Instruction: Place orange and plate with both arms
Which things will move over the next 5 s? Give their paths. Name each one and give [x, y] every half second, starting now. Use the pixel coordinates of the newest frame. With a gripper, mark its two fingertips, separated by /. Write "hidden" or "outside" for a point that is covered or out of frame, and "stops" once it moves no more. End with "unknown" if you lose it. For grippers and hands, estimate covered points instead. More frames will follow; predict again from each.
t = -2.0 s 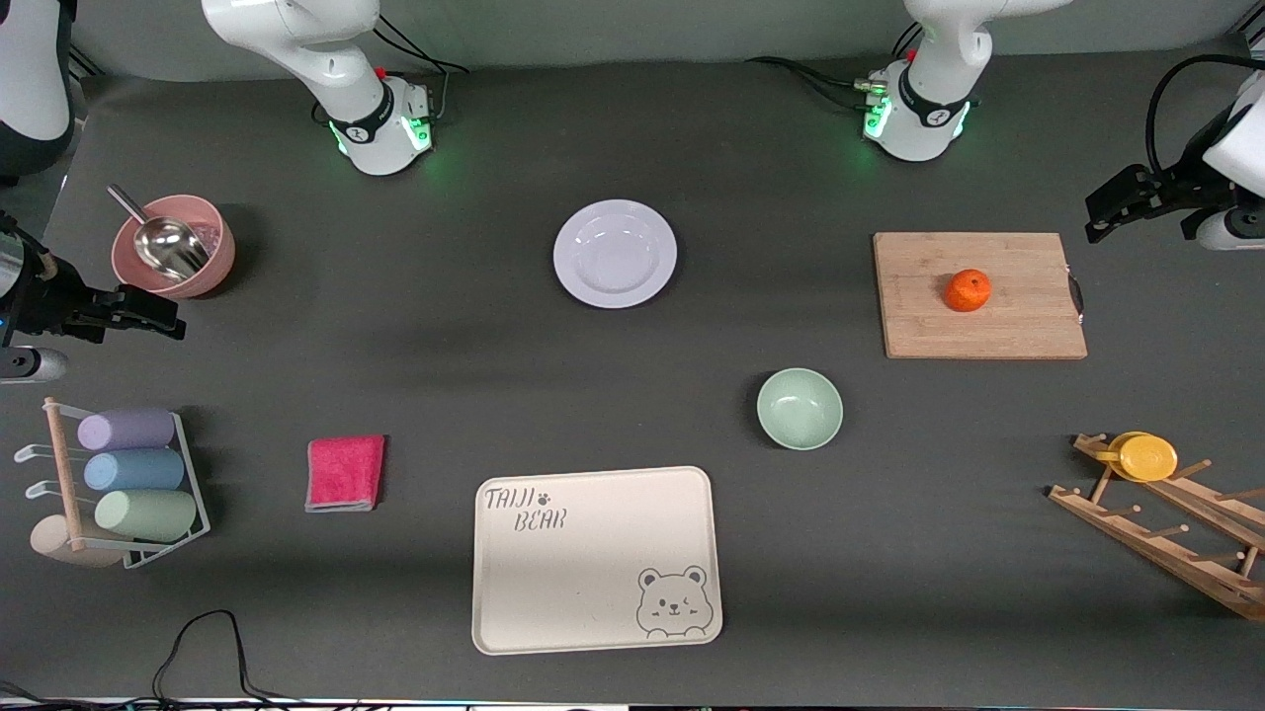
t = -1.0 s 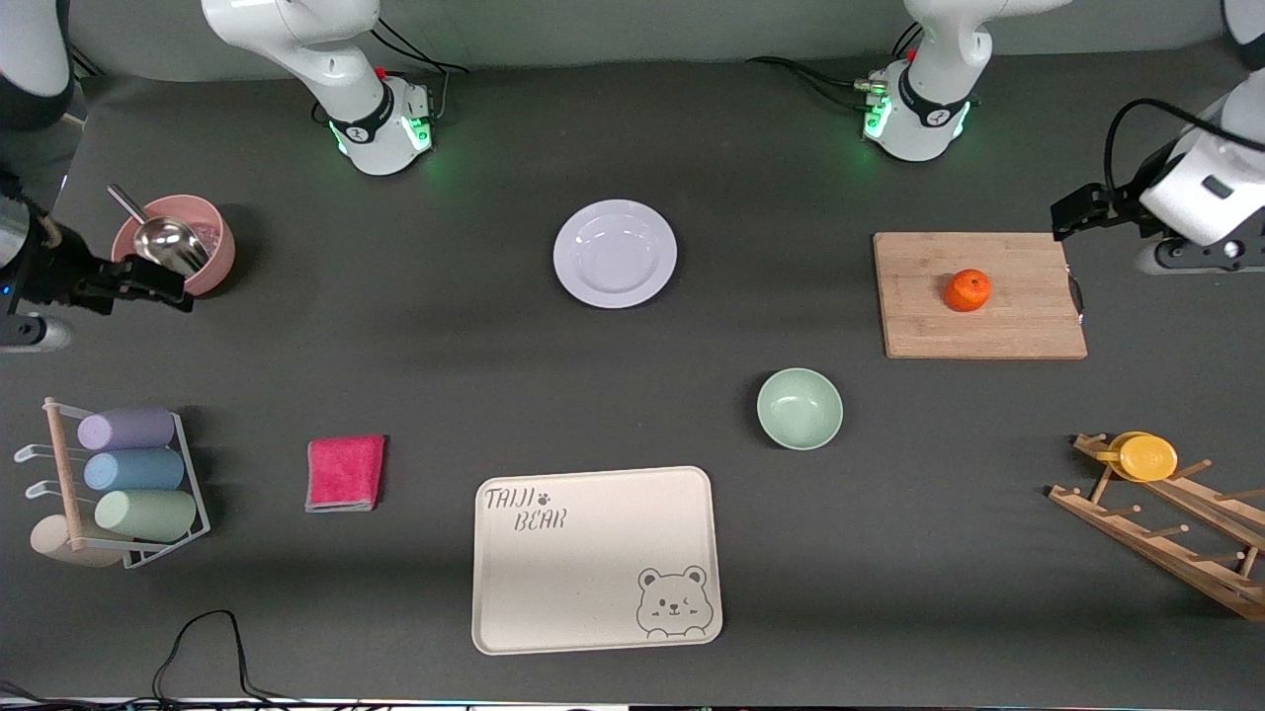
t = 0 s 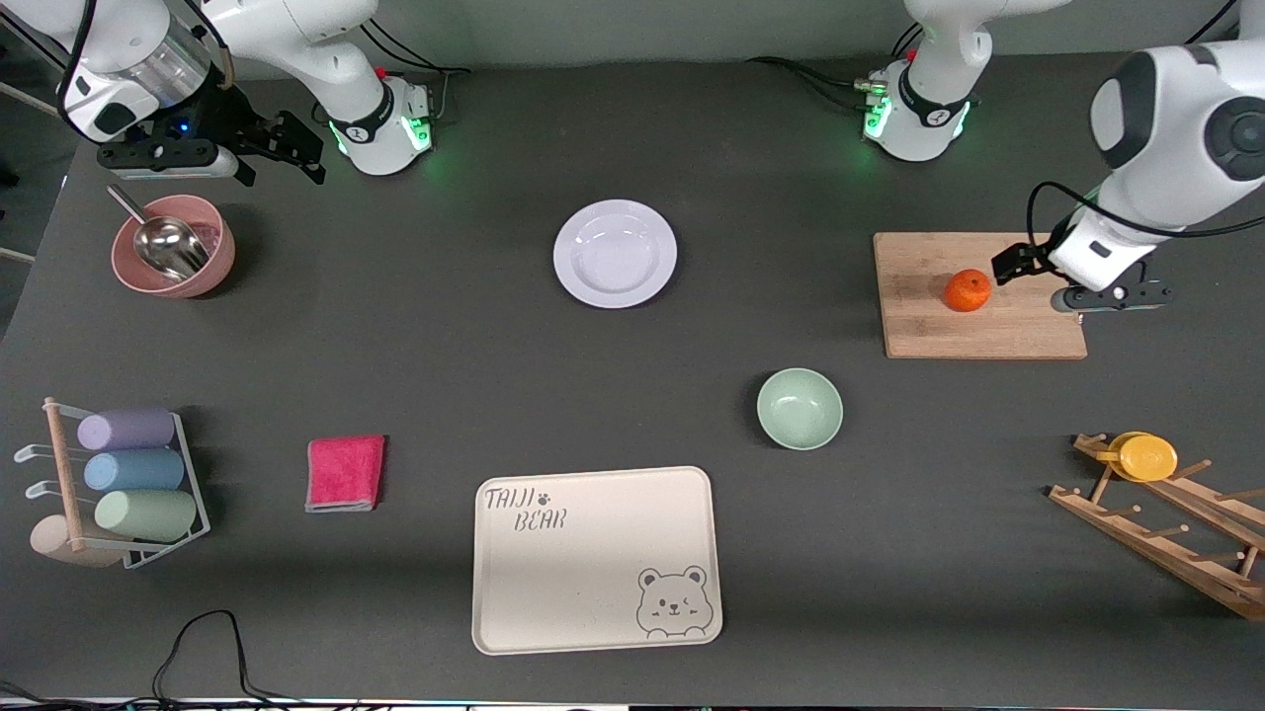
orange: [967, 290] [967, 290] [967, 290] [967, 290] [967, 290] [967, 290] [967, 290] [965, 290] [937, 270] [838, 219] [715, 181]
robot's left gripper: [1002, 279]/[1065, 275] [976, 284]/[1033, 280] [957, 282]/[1011, 279] [952, 289]/[1004, 285] [946, 286]/[997, 282] [946, 287]/[996, 283] [948, 287]/[989, 284] [947, 287]/[983, 285] [919, 262]/[960, 264] [821, 211]/[867, 212] [686, 173]/[729, 168]
robot's right gripper: [256, 182]/[321, 180] [307, 185]/[361, 172] [385, 215]/[419, 192] [439, 232]/[458, 206] [460, 252]/[472, 226] [476, 260]/[484, 235] [478, 260]/[486, 237] [482, 258]/[489, 235] [486, 256]/[492, 240] stops

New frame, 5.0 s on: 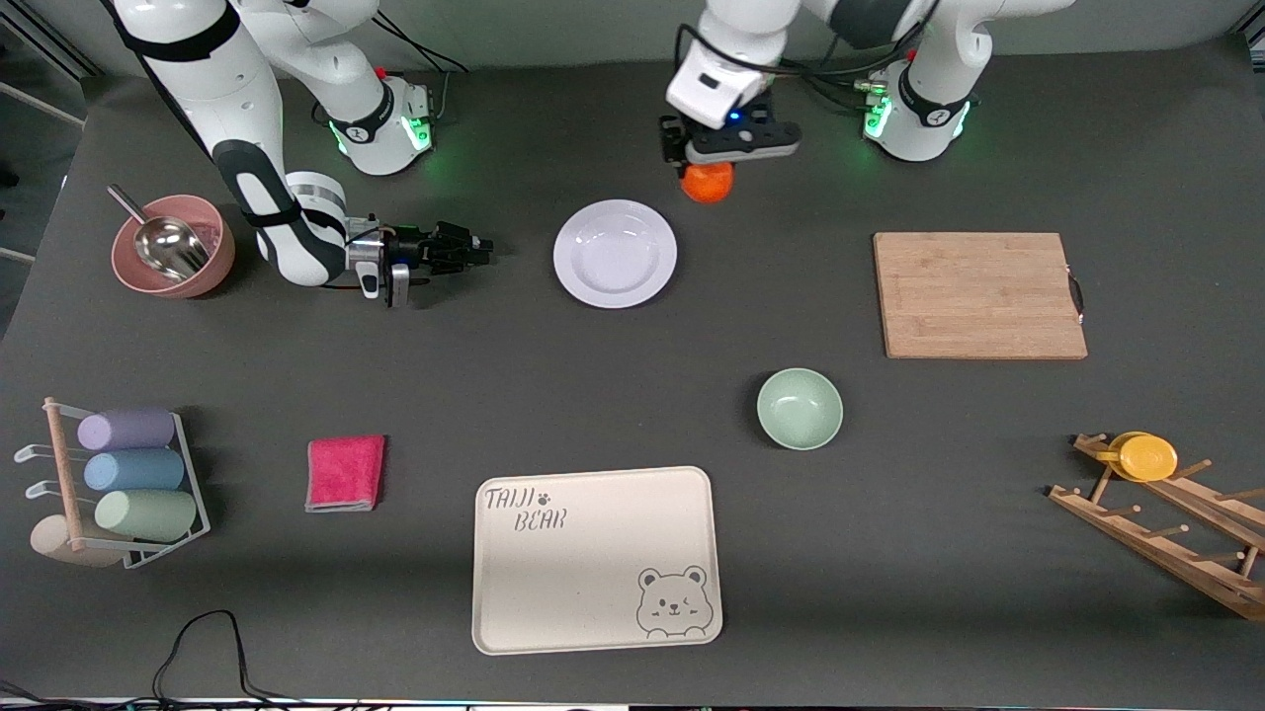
orange: [706, 178] [670, 179] [643, 200] [624, 236] [614, 246] stops
robot's left gripper: [679, 173]/[722, 167] [644, 176]/[684, 170] [621, 194]/[656, 186] [599, 238]/[632, 229] [594, 245]/[626, 237] [593, 250]/[627, 241] [582, 258]/[630, 246] [610, 269]/[667, 261] [749, 281]/[818, 280] [1009, 269]/[1092, 272] [1129, 244]/[1218, 241]
robot's right gripper: [489, 257]/[493, 246] [489, 258]/[493, 246] [489, 257]/[493, 246] [490, 256]/[493, 246] [490, 256]/[493, 246] [490, 256]/[493, 246] [490, 256]/[493, 246] [501, 261]/[505, 251] [534, 262]/[537, 253] [560, 261]/[564, 251] [566, 259]/[569, 254]

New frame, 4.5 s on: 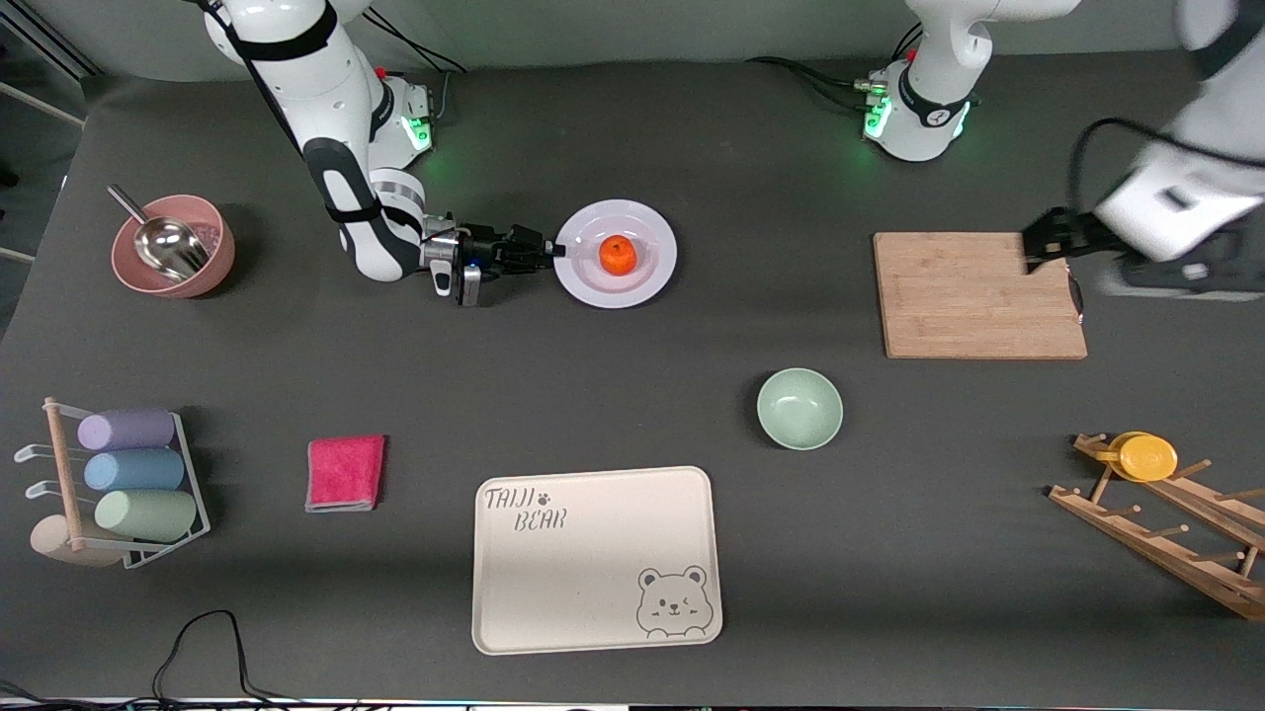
orange: [617, 255] [615, 251] [614, 247] [613, 243] [600, 325] [589, 437] [599, 503] [610, 535] stops
white round plate: [615, 253] [613, 249] [612, 245] [611, 241] [596, 323] [583, 435] [595, 501] [606, 533] stops
robot's left gripper: [1029, 267]/[1112, 270] [1128, 245]/[1217, 242] [1115, 242]/[1203, 238] [1114, 236]/[1199, 223] [1122, 229]/[1208, 216] [1124, 229]/[1211, 217] [1107, 230]/[1194, 220] [1104, 231]/[1192, 220] [1105, 231]/[1193, 221] [1092, 236]/[1180, 227] [1084, 251]/[1173, 243]
robot's right gripper: [561, 261]/[565, 251] [567, 258]/[568, 255] [571, 260]/[572, 259] [555, 247]/[555, 246] [528, 310]/[528, 309] [521, 430]/[521, 429] [531, 516]/[531, 516] [548, 528]/[548, 528] stops

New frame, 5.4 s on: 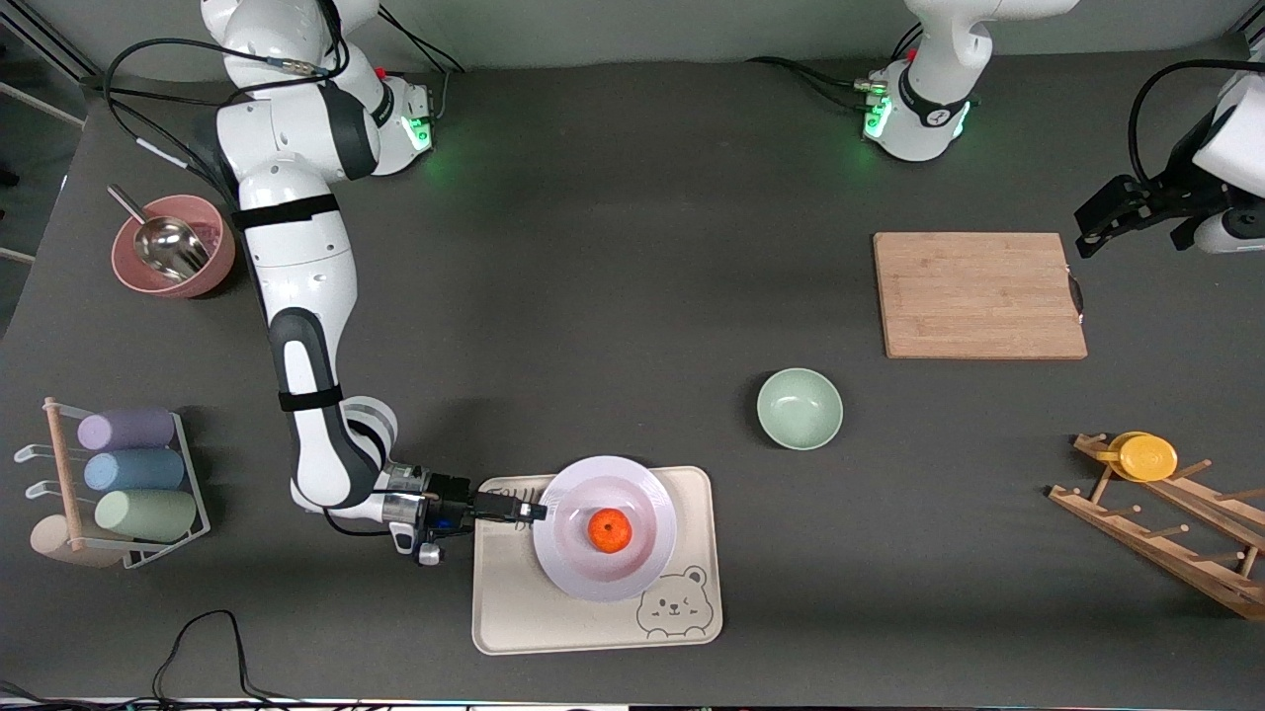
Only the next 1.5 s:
robot's right gripper: [543, 518]/[547, 514] [510, 520]/[522, 520] [401, 500]/[436, 491] [211, 395]/[270, 386]

